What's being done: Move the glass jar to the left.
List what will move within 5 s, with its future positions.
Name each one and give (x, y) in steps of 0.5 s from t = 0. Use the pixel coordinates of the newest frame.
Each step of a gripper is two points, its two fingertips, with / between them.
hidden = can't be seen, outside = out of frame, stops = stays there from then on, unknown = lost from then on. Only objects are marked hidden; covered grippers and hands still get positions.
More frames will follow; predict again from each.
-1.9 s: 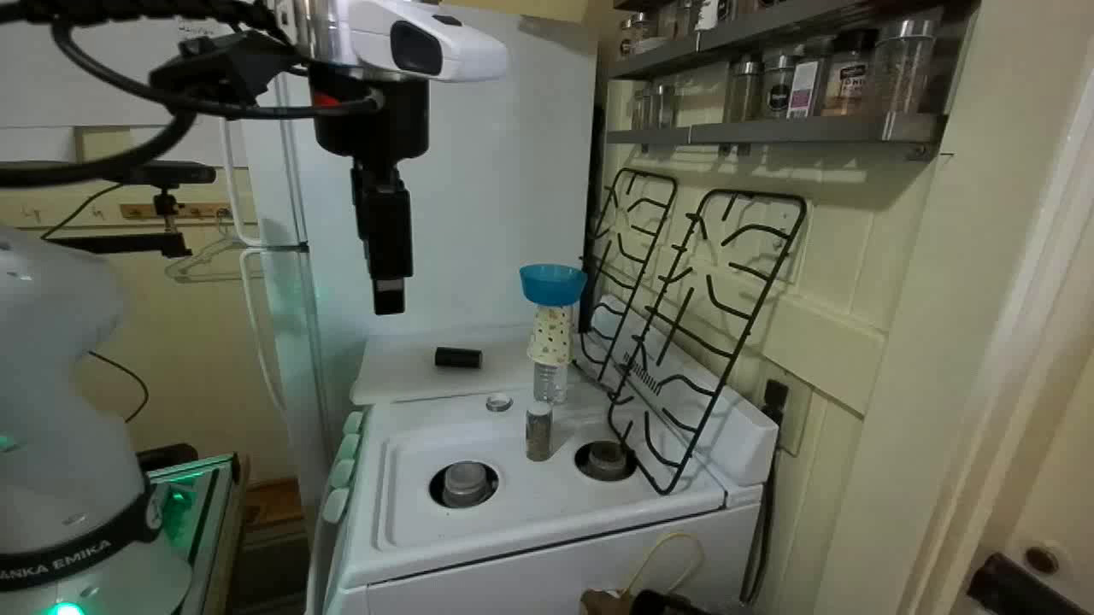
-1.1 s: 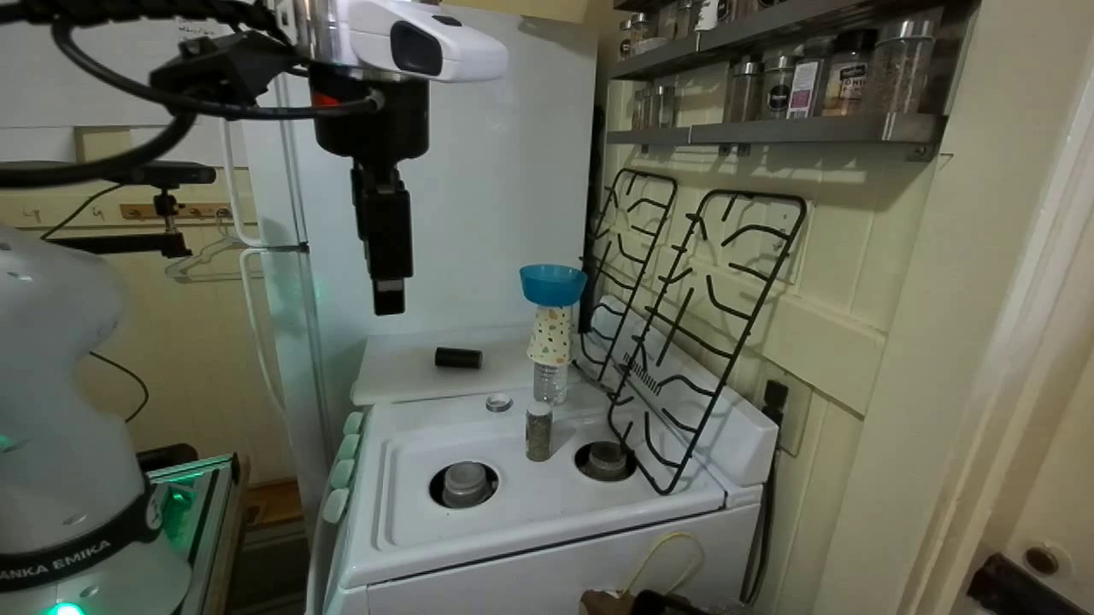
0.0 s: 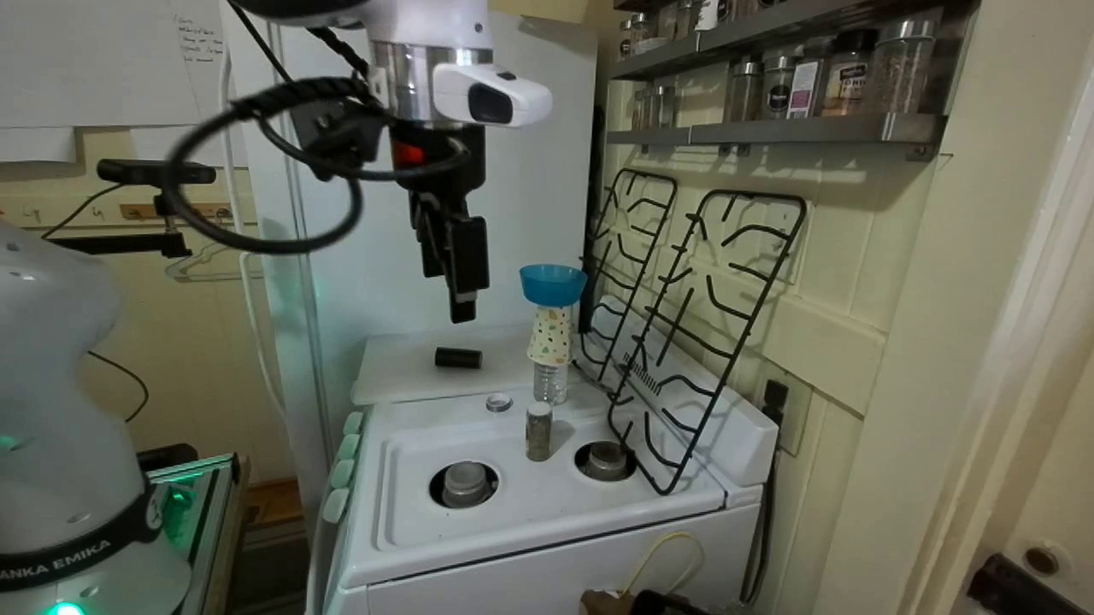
gripper: (462, 322)/(435, 281) (477, 340)/(441, 301) (489, 339)/(451, 303) (498, 355)/(458, 329) (509, 359)/(462, 340) (518, 375)/(461, 366) (542, 383)/(486, 375) (535, 385)/(483, 374) (542, 412)/(488, 401) (554, 416)/(501, 408) (554, 416)/(514, 411)

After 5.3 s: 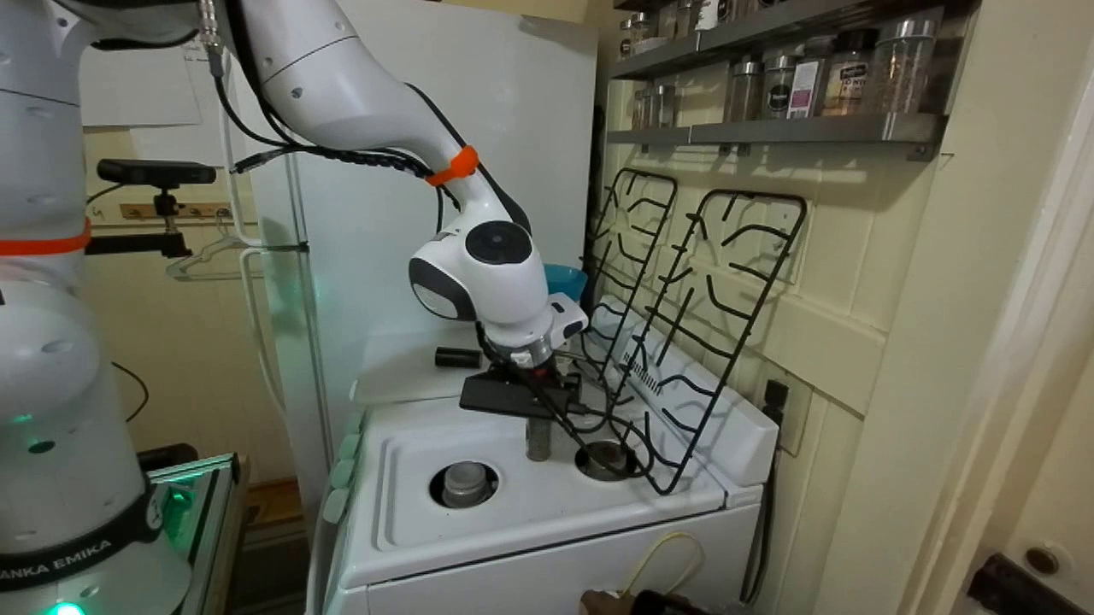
glass spice jar with silver lid: (538, 432) (537, 433) (535, 434) (484, 366) (436, 300) (413, 250) (407, 232) (425, 244) (444, 260) (466, 280) (486, 280)
gripper: (560, 415)/(520, 410) (556, 414)/(531, 411) (547, 413)/(521, 412) (501, 357)/(472, 359) (450, 280)/(420, 284) (423, 229)/(396, 235) (417, 215)/(391, 218) (434, 222)/(409, 224) (455, 245)/(433, 247) (474, 265)/(454, 263) (497, 262)/(480, 260)

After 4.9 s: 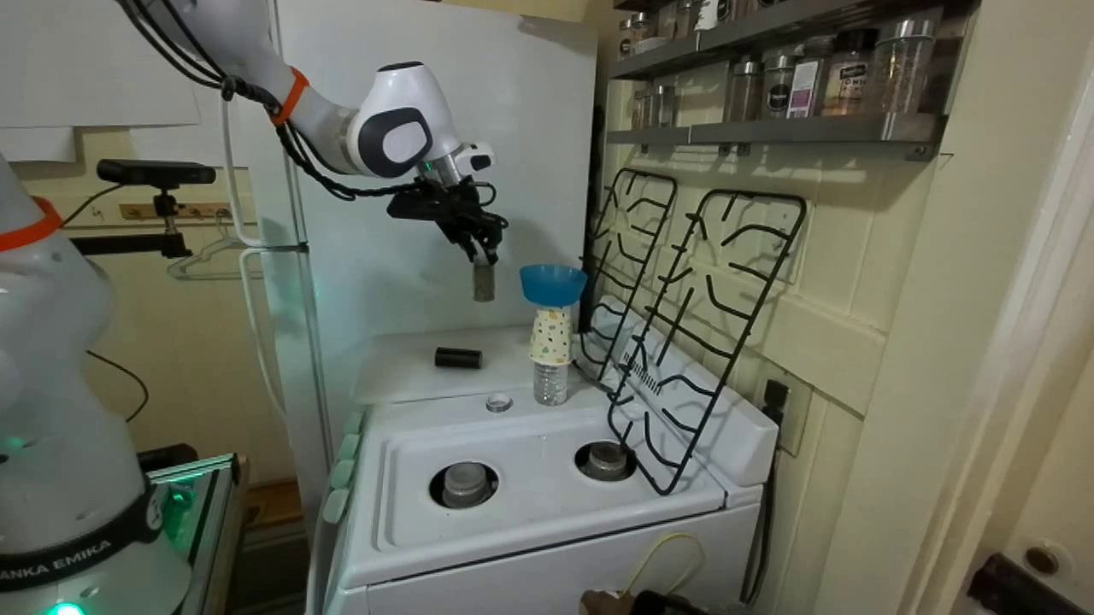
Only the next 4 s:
glass spice jar with silver lid: (484, 280) (490, 285) (487, 292) (491, 292) (497, 300) (502, 310) (501, 333) stops
gripper: (493, 263)/(476, 261) (497, 271)/(484, 267) (496, 285)/(484, 280) (498, 283)/(487, 278) (506, 276)/(497, 269) (507, 295)/(499, 289) (505, 324)/(498, 316) (513, 324)/(504, 312) (516, 308)/(502, 291)

